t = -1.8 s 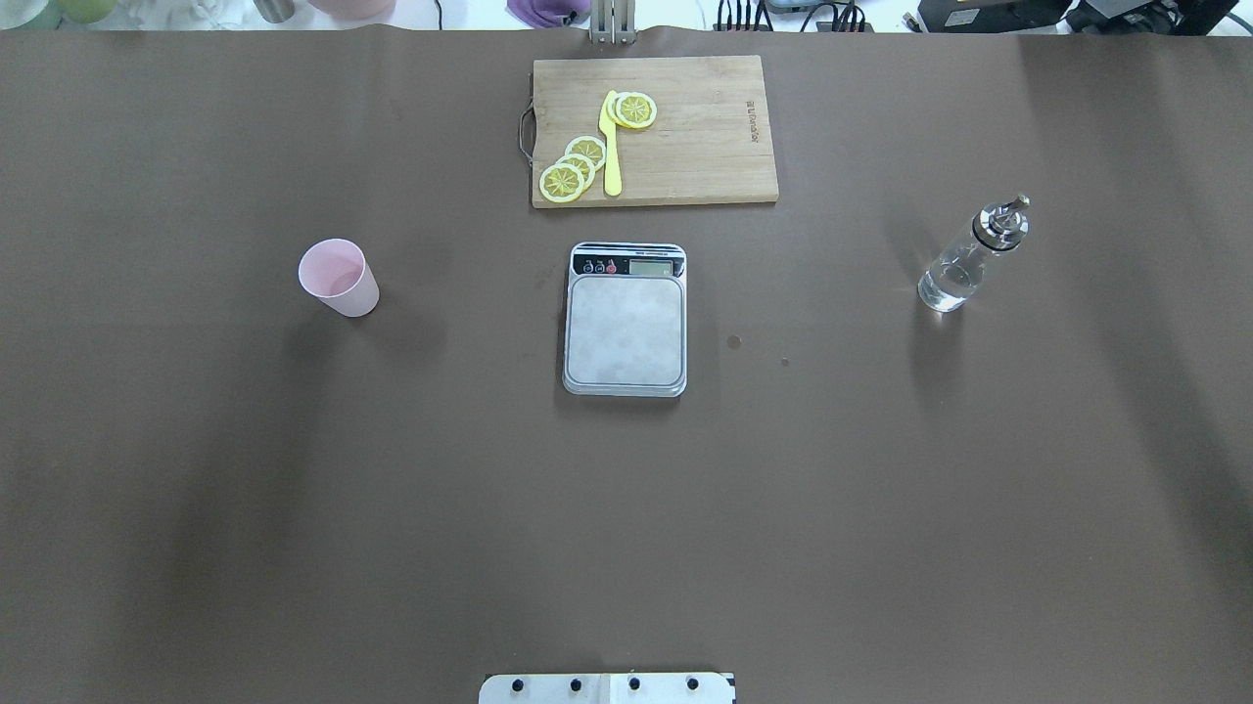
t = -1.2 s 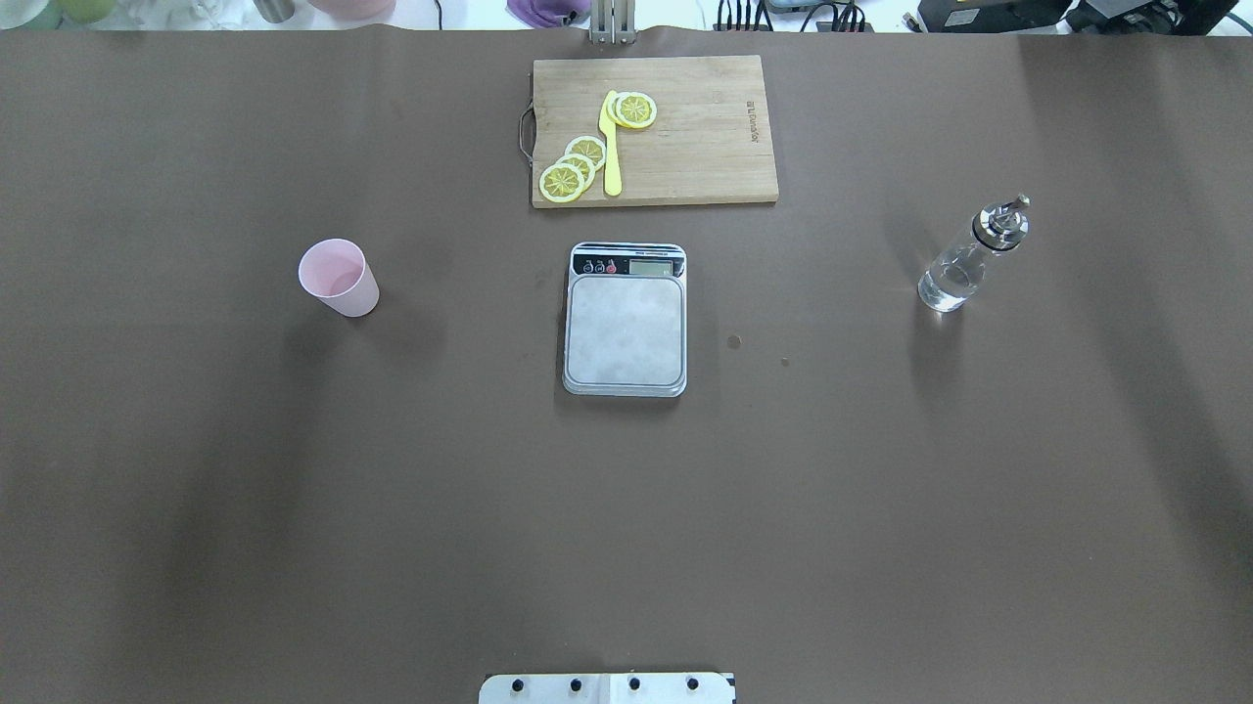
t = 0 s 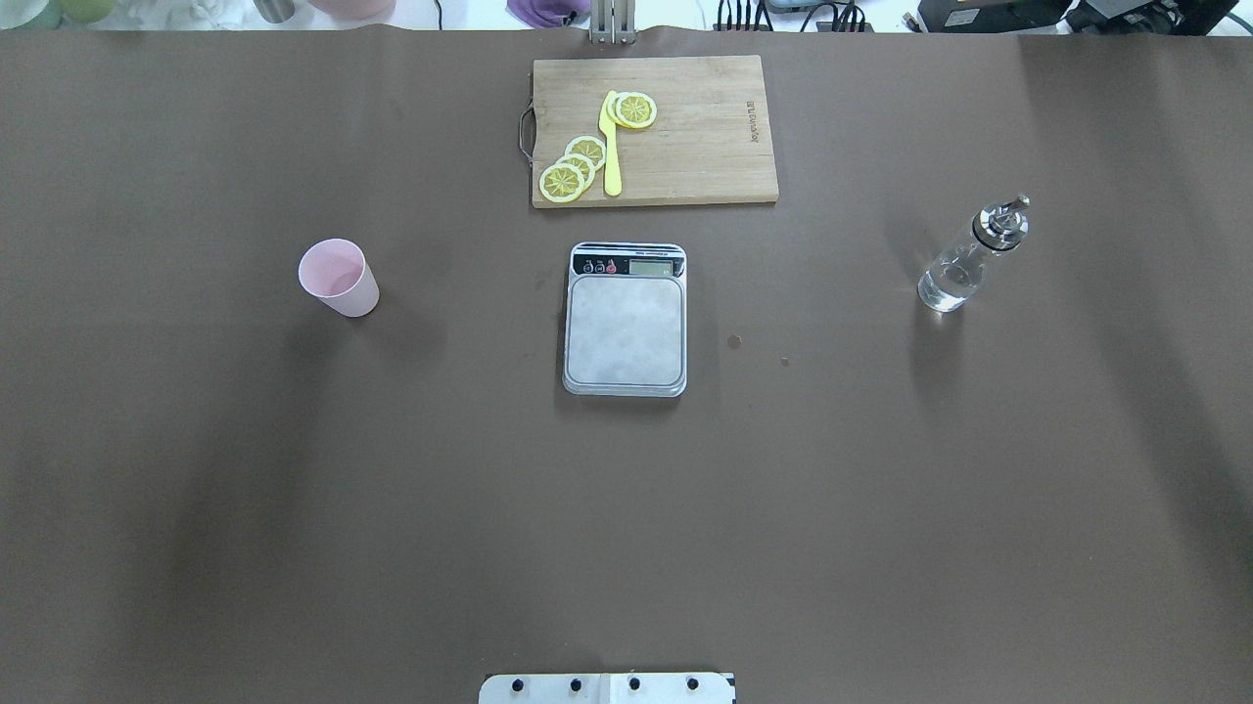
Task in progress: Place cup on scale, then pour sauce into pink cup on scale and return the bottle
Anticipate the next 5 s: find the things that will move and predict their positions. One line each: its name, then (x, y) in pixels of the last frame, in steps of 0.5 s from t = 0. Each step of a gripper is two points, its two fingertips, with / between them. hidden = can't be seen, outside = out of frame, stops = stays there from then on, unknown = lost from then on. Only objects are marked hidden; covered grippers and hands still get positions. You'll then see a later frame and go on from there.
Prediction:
robot's left gripper: outside outside outside outside outside outside/(72, 166) (164, 219)/(242, 212) (231, 265)/(306, 260) (262, 274)/(334, 270) (275, 275)/(331, 272) (297, 277)/(320, 276)

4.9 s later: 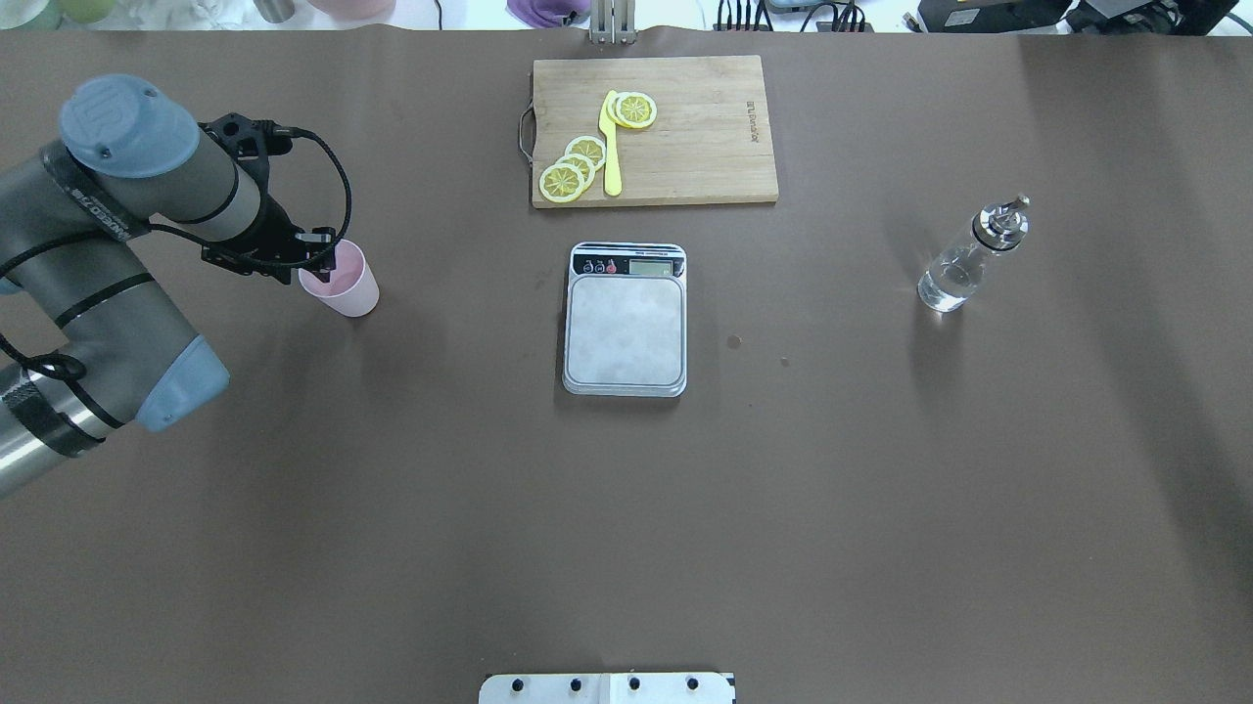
pink cup: (339, 278) (335, 270) (338, 227) (408, 210) (521, 224) (597, 247) (615, 273) (626, 300) stops
robot's left gripper: (287, 276)/(326, 274) (307, 276)/(309, 276) (285, 226)/(287, 225) (349, 191)/(351, 191) (485, 226)/(487, 225) (563, 251)/(565, 250) (586, 288)/(588, 288) (593, 304)/(595, 304) (593, 312)/(595, 311) (569, 314)/(607, 297) (495, 283)/(574, 251)

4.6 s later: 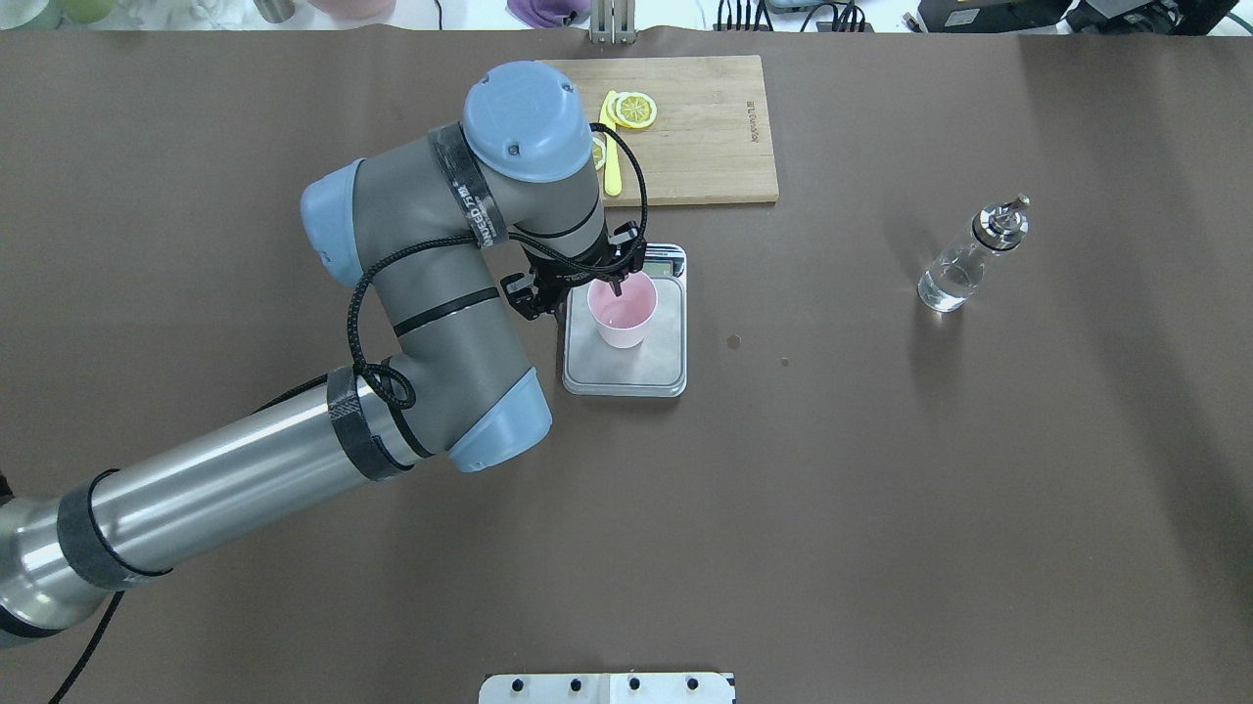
robot's left gripper: (557, 310)/(607, 288) (478, 273)/(560, 242) (342, 224)/(433, 197) (282, 213)/(375, 190) (275, 220)/(368, 198) stops
robot's right gripper: outside outside outside outside (1156, 275)/(1229, 264) (1080, 322)/(1152, 309) (1057, 326)/(1133, 307) (1020, 336)/(1094, 316) (1006, 330)/(1081, 309) (982, 332)/(1053, 311) (972, 332)/(1042, 311)

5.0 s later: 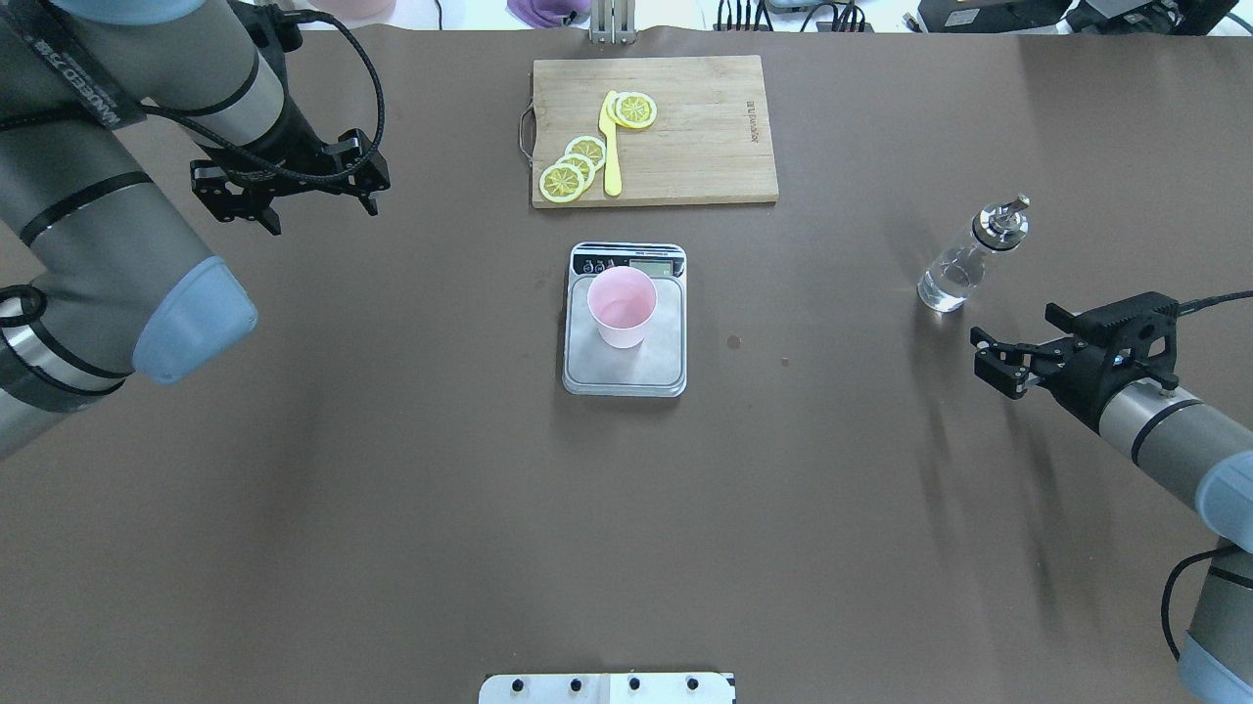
robot's right gripper: (972, 332)/(1041, 311) (960, 328)/(1029, 304) (969, 312)/(1039, 288) (962, 296)/(1031, 272) (957, 283)/(1027, 258) (946, 279)/(1015, 255) (932, 273)/(999, 251) stops

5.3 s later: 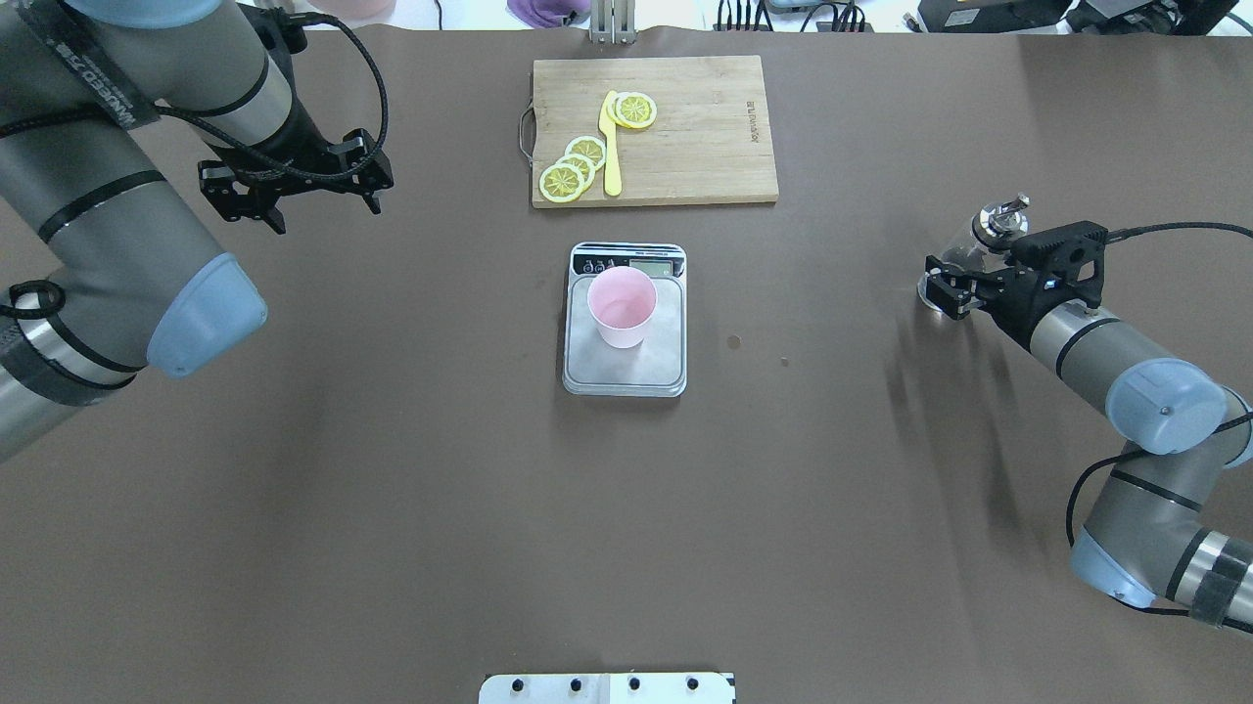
clear glass bottle with metal spout: (971, 258) (973, 253) (964, 205) (952, 156) (893, 201) (840, 241) (826, 246) (813, 251) (798, 253) (796, 238) (783, 225)
robot's left gripper: (285, 224)/(372, 206) (283, 225)/(370, 208) (281, 225)/(368, 207) (274, 221)/(362, 204) (262, 221)/(350, 203) (253, 228)/(339, 211) (243, 236)/(327, 219) (239, 239)/(323, 222) (237, 239)/(320, 222) (232, 239)/(315, 221) (210, 231)/(294, 213)
robot's right gripper: (927, 263)/(992, 246) (934, 253)/(979, 241) (959, 189)/(1009, 177) (910, 165)/(969, 147) (846, 214)/(903, 189) (840, 252)/(888, 223) (814, 260)/(852, 232) (800, 254)/(830, 224) (793, 250)/(817, 221) (793, 232)/(813, 204) (780, 219)/(797, 193)

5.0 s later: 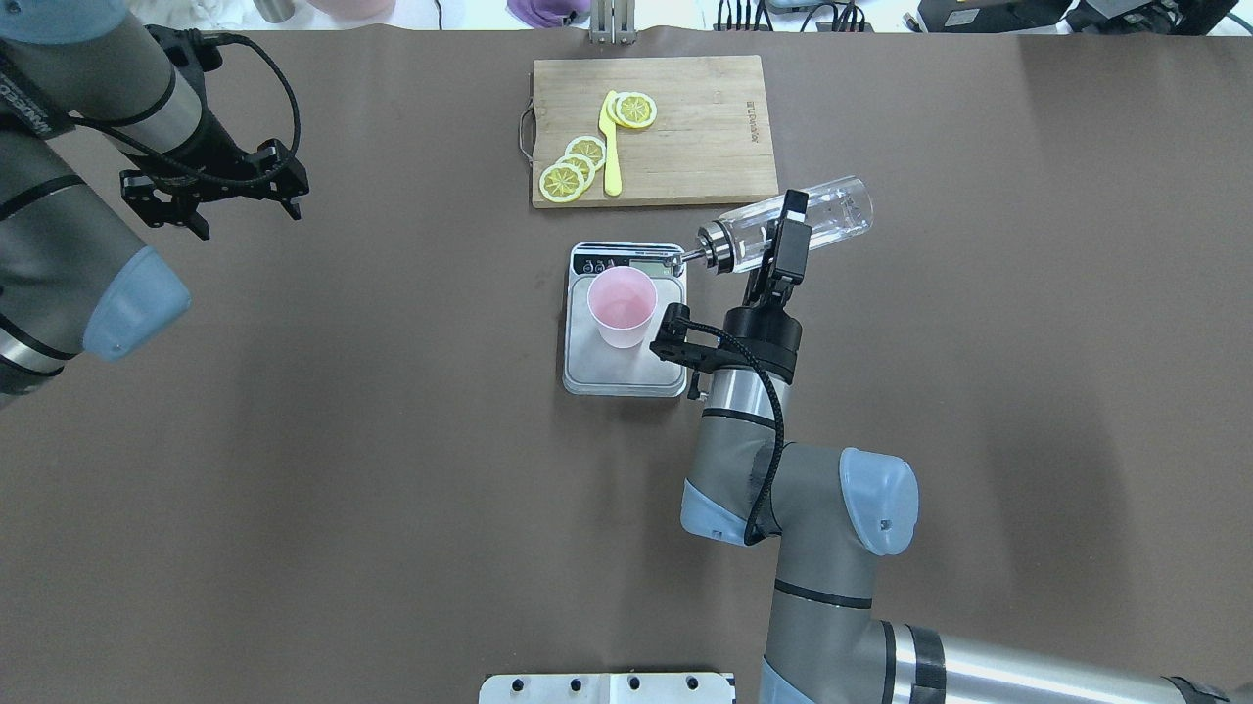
clear glass bottle with metal spout: (783, 225) (780, 221) (777, 216) (774, 210) (772, 211) (773, 227) (795, 200) (821, 166) (856, 134) (939, 134) (989, 156)
robot's left gripper: (210, 231)/(294, 213) (197, 229)/(281, 212) (196, 229)/(280, 212) (194, 227)/(277, 210) (194, 225)/(276, 207) (193, 225)/(275, 207) (193, 224)/(275, 206) (191, 216)/(273, 197) (185, 202)/(268, 183) (191, 192)/(275, 173) (193, 187)/(277, 168)
robot's right gripper: (780, 219)/(797, 193) (776, 215)/(791, 190) (773, 208)/(787, 184) (770, 199)/(783, 176) (766, 198)/(784, 176) (765, 215)/(793, 196) (754, 225)/(794, 205) (772, 192)/(824, 169) (829, 151)/(890, 132) (911, 136)/(973, 129) (954, 161)/(1009, 166)

